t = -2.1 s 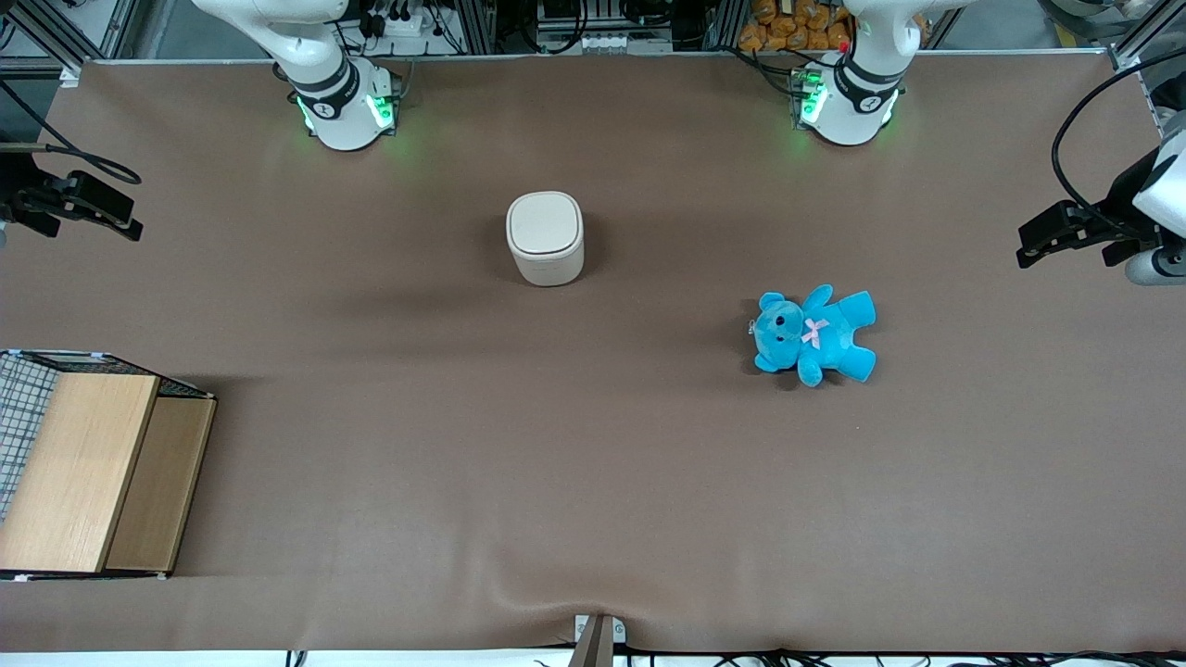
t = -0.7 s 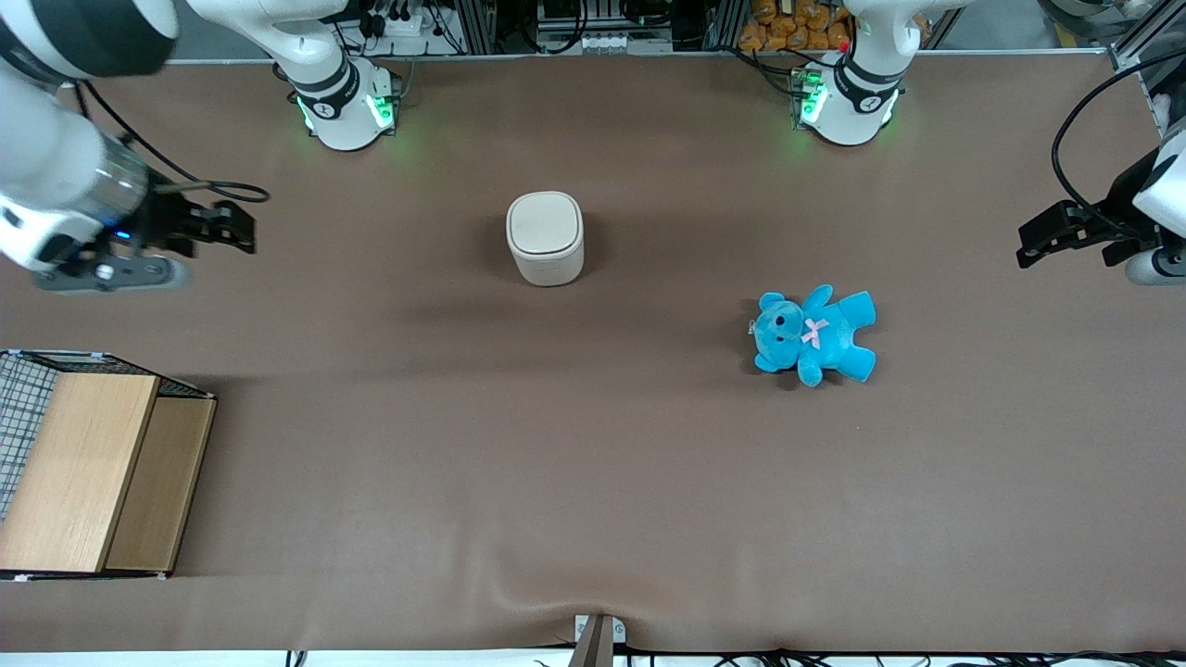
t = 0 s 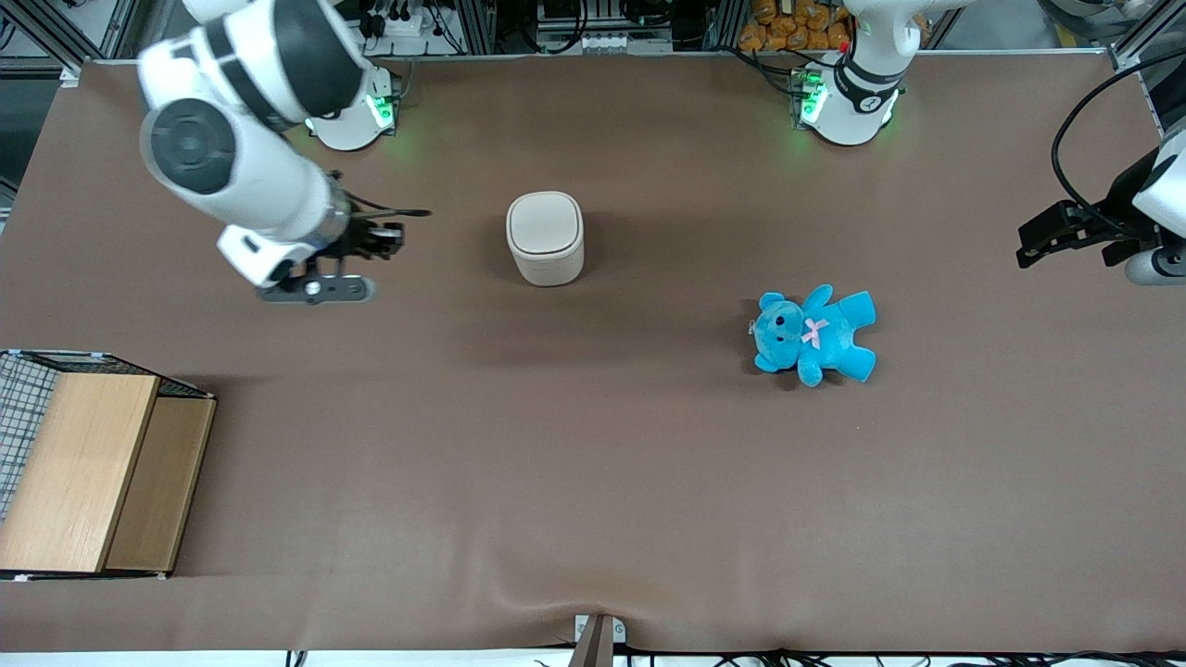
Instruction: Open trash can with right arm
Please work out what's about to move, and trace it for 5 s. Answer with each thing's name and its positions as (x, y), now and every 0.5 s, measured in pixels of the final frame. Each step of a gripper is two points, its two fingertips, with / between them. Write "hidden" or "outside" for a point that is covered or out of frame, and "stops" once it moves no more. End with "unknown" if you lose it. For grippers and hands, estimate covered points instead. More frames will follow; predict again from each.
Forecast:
gripper: (372, 253)/(389, 252) (443, 251)/(443, 251) (486, 236)/(487, 236) (506, 232)/(507, 232) (515, 222)/(516, 222) (518, 224)/(519, 224) (522, 225)/(523, 225) (518, 219)/(519, 219) (520, 212)/(521, 212) (524, 197)/(537, 197) (425, 221)/(480, 232)

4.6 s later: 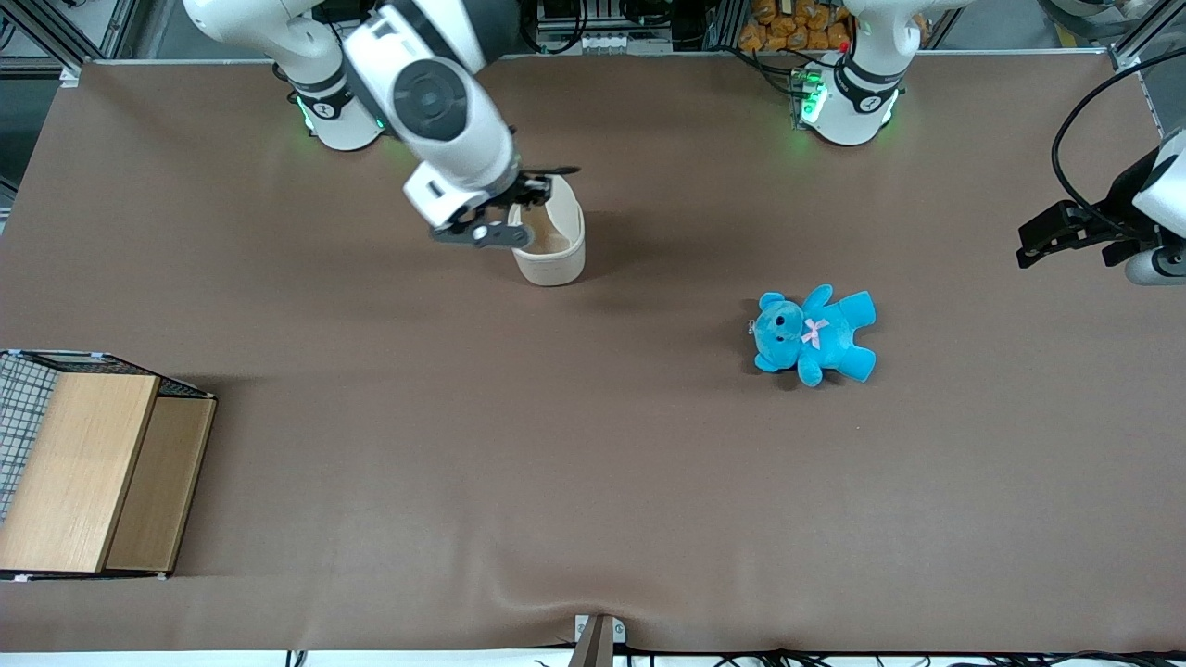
gripper: (502, 202)/(526, 204) (396, 231)/(455, 245) (294, 259)/(353, 273) (197, 273)/(260, 281) (114, 254)/(184, 260) (76, 220)/(148, 227) (73, 230)/(146, 236) stops

